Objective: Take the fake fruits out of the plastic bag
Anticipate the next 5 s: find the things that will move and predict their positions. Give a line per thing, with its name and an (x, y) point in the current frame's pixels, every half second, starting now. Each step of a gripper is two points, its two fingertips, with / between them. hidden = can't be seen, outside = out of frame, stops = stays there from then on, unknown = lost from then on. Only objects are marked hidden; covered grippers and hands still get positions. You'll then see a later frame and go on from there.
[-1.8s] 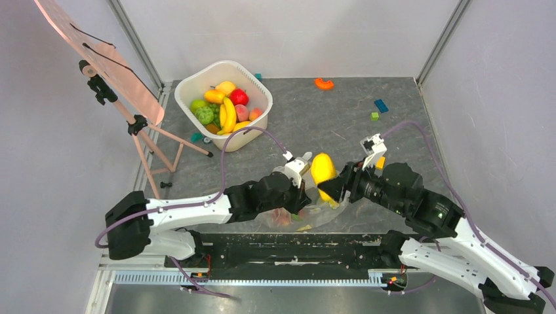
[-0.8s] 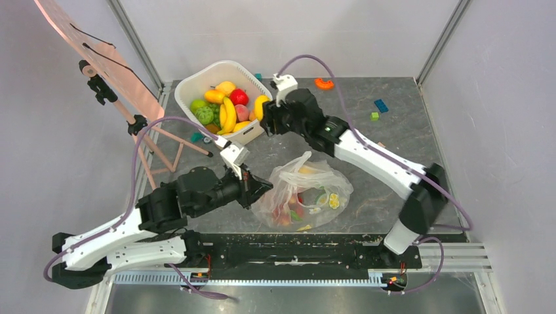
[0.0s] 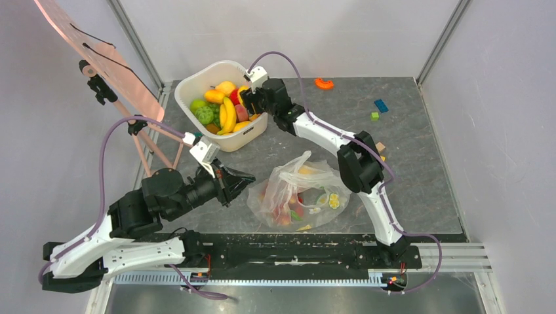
long yellow mango: (246, 100) (248, 114) (248, 120) stops
robot's left gripper: (256, 176)/(256, 176) (253, 175)/(253, 176) (255, 183)/(257, 185) (256, 189)/(261, 192) (265, 186)/(267, 187) (270, 184)/(271, 184) (271, 183)/(271, 183) (271, 175)/(271, 175) (281, 153)/(281, 153) (293, 147)/(293, 147) (296, 146)/(297, 147)
robot's right gripper: (244, 103)/(257, 93) (247, 108)/(260, 97) (256, 94)/(272, 83) (299, 136)/(314, 129) (313, 187)/(323, 179) (306, 201)/(313, 195) (320, 201)/(325, 196) (320, 213)/(323, 211) (312, 200)/(315, 199) (307, 191)/(311, 190) (307, 190)/(312, 189)

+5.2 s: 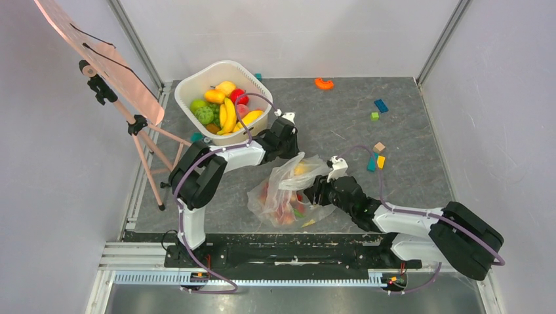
yellow pear: (301, 173) (302, 175) (304, 176) (310, 182) (313, 185) (317, 186) (323, 190) (326, 197) (339, 189) (342, 177) (342, 164)
red-orange pear: (295, 195) (296, 193) (296, 192) (302, 192) (307, 196) (309, 198) (313, 200) (313, 204) stops
clear plastic bag: (294, 193) (293, 193) (293, 194) (298, 196) (303, 199) (305, 201) (310, 203) (312, 204) stops
bunch of small red fruits: (281, 207) (283, 207) (284, 208) (290, 214) (296, 219) (299, 221) (303, 224) stops
robot's left gripper: (297, 153)/(298, 153) (299, 163)/(299, 163) (302, 166)/(302, 166) (302, 172)/(302, 172) (304, 175)/(304, 175) (303, 177)/(303, 177) (302, 178)/(302, 178) (302, 179)/(302, 179) (294, 178)/(294, 178) (281, 163)/(287, 164) (283, 159)/(292, 164)
robot's right gripper: (305, 190)/(315, 187) (301, 184)/(316, 181) (297, 185)/(314, 180) (299, 178)/(317, 174) (299, 182)/(318, 178) (301, 182)/(316, 179) (312, 185)/(327, 181) (320, 200)/(335, 193) (333, 191)/(350, 184) (353, 178)/(373, 173) (336, 166)/(354, 158)

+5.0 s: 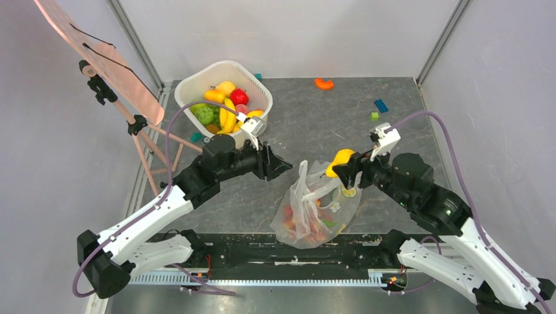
yellow pear: (341, 163) (331, 165) (320, 167) (312, 168) (310, 168) (307, 163) (287, 126) (255, 92) (250, 96) (246, 99) (250, 101)
robot's left gripper: (284, 160)/(292, 165) (296, 177)/(300, 184) (299, 176)/(304, 185) (303, 178)/(308, 189) (305, 180)/(308, 186) (303, 177)/(308, 183) (279, 136)/(288, 137) (250, 103)/(258, 100) (240, 102)/(248, 98) (244, 110)/(252, 107) (238, 115)/(255, 109)
robot's right gripper: (335, 165)/(353, 157) (318, 164)/(333, 153) (311, 170)/(325, 158) (305, 173)/(317, 161) (303, 176)/(314, 164) (314, 170)/(332, 154) (337, 163)/(361, 154) (339, 167)/(364, 158) (338, 170)/(363, 161) (336, 173)/(360, 164) (339, 178)/(363, 169)

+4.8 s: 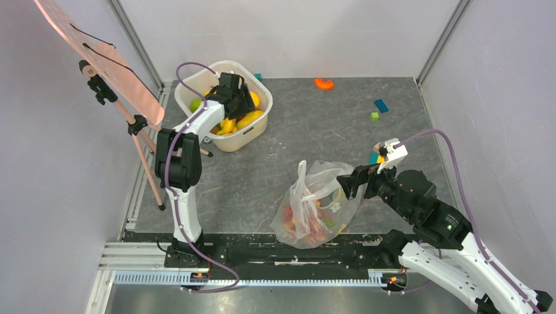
red-orange pear: (314, 206) (314, 206) (314, 206) (314, 206) (314, 206) (314, 206) (322, 209) (321, 200) (323, 199) (326, 197) (329, 194)
clear plastic bag: (315, 205) (315, 205) (314, 205) (313, 205) (313, 205) (311, 205) (321, 203) (323, 187) stops
bunch of small red fruits: (305, 226) (305, 226) (305, 226) (305, 226) (305, 226) (303, 226) (313, 219) (311, 202) (314, 201) stops
robot's left gripper: (240, 115)/(254, 109) (239, 107)/(257, 100) (257, 146)/(275, 144) (263, 189)/(280, 188) (277, 198)/(292, 198) (287, 206)/(291, 207) (306, 192)/(306, 192) (319, 178)/(319, 178) (317, 183)/(317, 183) stops
robot's right gripper: (338, 176)/(362, 167) (328, 193)/(343, 183) (324, 203)/(334, 197) (319, 202)/(332, 196) (319, 202)/(331, 196) (319, 203)/(332, 197) (320, 204)/(333, 198) (325, 194)/(344, 189) (337, 187)/(352, 186) (336, 184)/(351, 183) (335, 177)/(349, 176)

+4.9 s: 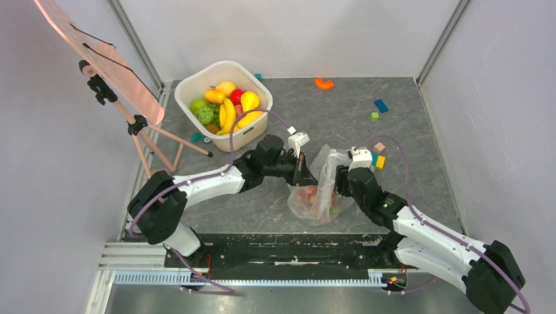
red-orange pear: (328, 195) (329, 188) (330, 180) (332, 175) (332, 172) (332, 174) hidden hidden hidden (331, 177) (337, 170)
clear plastic bag: (322, 186) (322, 186) (322, 185) (321, 184) (319, 183) (317, 181) (316, 179) stops
robot's left gripper: (318, 183)/(318, 183) (317, 186)/(317, 186) (313, 187)/(313, 187) (309, 187)/(309, 187) (302, 186)/(302, 186) (297, 184)/(297, 184) (296, 182)/(296, 182) stops
robot's right gripper: (336, 179)/(350, 177) (329, 173)/(342, 170) (329, 174)/(342, 171) (334, 168)/(338, 166) (335, 170)/(342, 167) (323, 168)/(337, 162) (323, 168)/(338, 160) (320, 166)/(333, 160) (321, 163)/(334, 157) (328, 187)/(339, 181) (335, 195)/(347, 188)

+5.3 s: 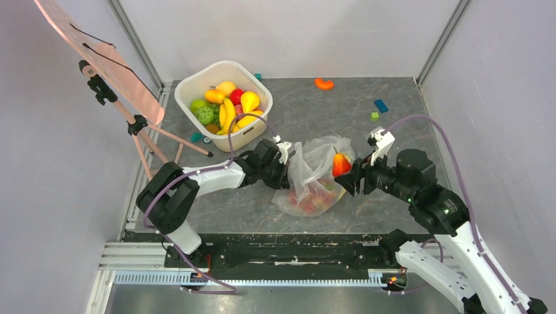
red-orange pear: (341, 166) (299, 124) (255, 101) (244, 98) (242, 104) (238, 110) stops
clear plastic bag: (314, 177) (307, 181) (301, 184) (300, 185) (301, 184) (303, 183) (321, 179) stops
bunch of small red fruits: (311, 199) (306, 206) (300, 208) (299, 209) (300, 208) (301, 207) (311, 196) stops
robot's left gripper: (289, 187)/(289, 187) (283, 200)/(283, 200) (276, 203)/(276, 203) (274, 204)/(274, 204) (274, 204)/(274, 204) (278, 195)/(278, 195) (303, 171)/(303, 171) stops
robot's right gripper: (336, 177)/(348, 169) (292, 134)/(303, 127) (251, 106)/(260, 100) (245, 109)/(255, 101) (245, 111)/(259, 98) (267, 95)/(287, 82) (335, 144)/(351, 139) (345, 181)/(350, 179) (347, 183)/(350, 182) (355, 172)/(360, 171) (346, 183)/(349, 182)

